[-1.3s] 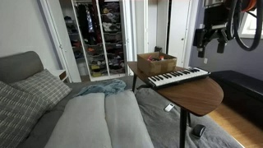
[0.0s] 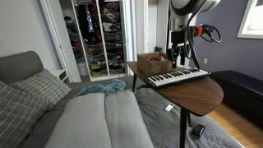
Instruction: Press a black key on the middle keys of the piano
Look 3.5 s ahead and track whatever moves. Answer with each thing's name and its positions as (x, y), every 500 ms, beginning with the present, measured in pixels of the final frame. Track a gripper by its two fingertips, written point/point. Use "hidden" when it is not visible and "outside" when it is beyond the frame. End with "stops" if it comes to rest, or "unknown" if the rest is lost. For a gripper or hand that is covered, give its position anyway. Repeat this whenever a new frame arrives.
gripper: (182, 64)/(175, 68) (176, 69)/(174, 69) (173, 71)/(173, 71) (172, 73)/(172, 73) (172, 74)/(172, 74) (172, 68)/(172, 69) (181, 59)/(175, 61) (192, 55)/(179, 59)

